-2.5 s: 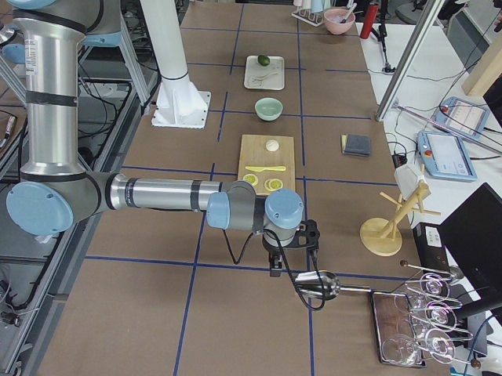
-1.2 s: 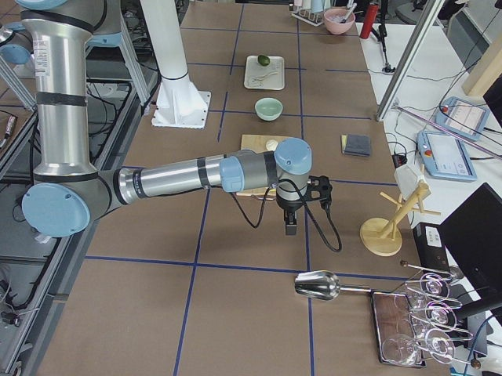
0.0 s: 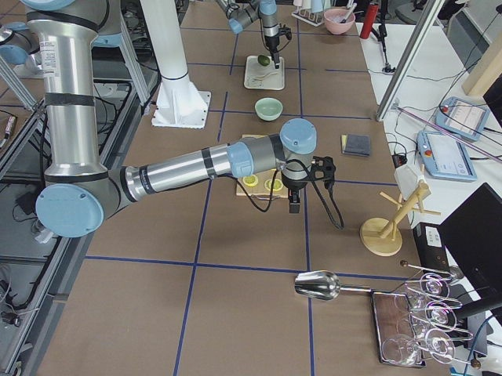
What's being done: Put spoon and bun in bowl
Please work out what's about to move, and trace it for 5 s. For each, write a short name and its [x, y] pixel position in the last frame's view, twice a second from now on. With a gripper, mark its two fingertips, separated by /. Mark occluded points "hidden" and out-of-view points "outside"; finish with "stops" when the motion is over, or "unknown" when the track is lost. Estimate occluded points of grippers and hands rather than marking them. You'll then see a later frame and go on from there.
white spoon: [266, 76] [266, 76] [266, 76] [266, 76] [266, 76] [267, 75] [269, 71] [271, 67] [274, 73] hidden hidden
robot's left gripper: [272, 61]/[275, 69] [271, 69]/[274, 77] [271, 70]/[274, 78] [269, 72]/[272, 79] [269, 74]/[271, 79] [270, 76]/[270, 77] [271, 71]/[271, 73] [277, 69]/[278, 70] [283, 79]/[284, 80] [283, 91]/[285, 92] [278, 98]/[280, 99]
robot's right gripper: [293, 184]/[293, 209] [293, 183]/[293, 208] [293, 183]/[294, 208] [293, 183]/[294, 208] [293, 183]/[294, 208] [293, 183]/[294, 208] [298, 176]/[298, 200] [300, 148]/[299, 171] [297, 129]/[294, 148] [288, 118]/[285, 135] [281, 119]/[278, 135]

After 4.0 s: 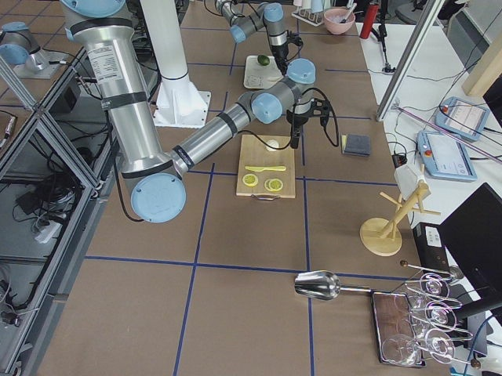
white spoon: [275, 74] hidden hidden hidden hidden hidden hidden hidden hidden hidden [276, 107]
white round bun: [272, 145] [272, 145] [272, 145] [272, 145] [272, 145] [272, 145] [272, 145] [272, 145] [274, 137] [278, 123] [276, 105]
robot's left gripper: [283, 79]/[284, 80] [283, 91]/[284, 92] [278, 98]/[280, 99] [277, 97]/[282, 100] [277, 80]/[286, 86] [279, 67]/[287, 73] [282, 64]/[289, 70] [282, 63]/[290, 69] [283, 60]/[291, 66] [293, 43]/[298, 51] [298, 20]/[299, 31]
robot's right gripper: [297, 129]/[294, 148] [287, 118]/[284, 135] [280, 119]/[278, 135] [281, 120]/[278, 135] [282, 127]/[280, 141] [280, 133]/[278, 148] [275, 134]/[273, 148] [273, 138]/[272, 150] [273, 143]/[272, 147] [277, 125]/[277, 127] [277, 102]/[277, 104]

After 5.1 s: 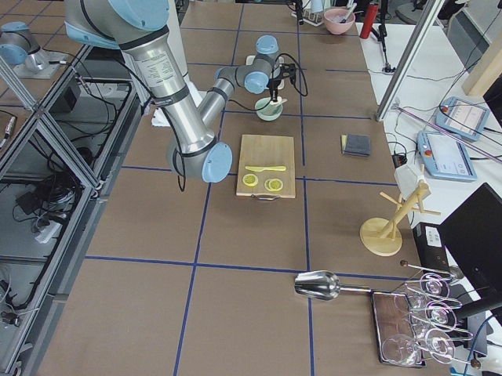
white round bun: [275, 100] [273, 98] [270, 100] [265, 107] [264, 110] [264, 110] hidden hidden hidden [264, 110] [264, 110]
robot's left gripper: [299, 15]/[299, 25] outside/[297, 6] outside outside outside outside outside outside outside outside outside
robot's right gripper: [275, 99]/[275, 101] [271, 98]/[271, 100] [271, 92]/[272, 103] [272, 90]/[273, 105] [273, 90]/[273, 105] [281, 93]/[282, 108] [291, 107]/[293, 124] [301, 141]/[307, 162] [302, 201]/[313, 226] [287, 251]/[295, 281] [281, 248]/[283, 279]

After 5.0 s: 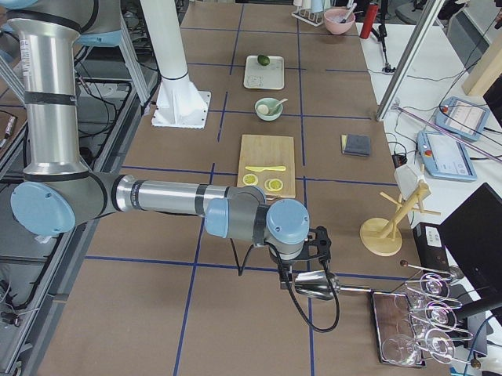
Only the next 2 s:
robot's right gripper: [281, 249]/[284, 280] [275, 247]/[276, 277] [274, 245]/[275, 274] stops

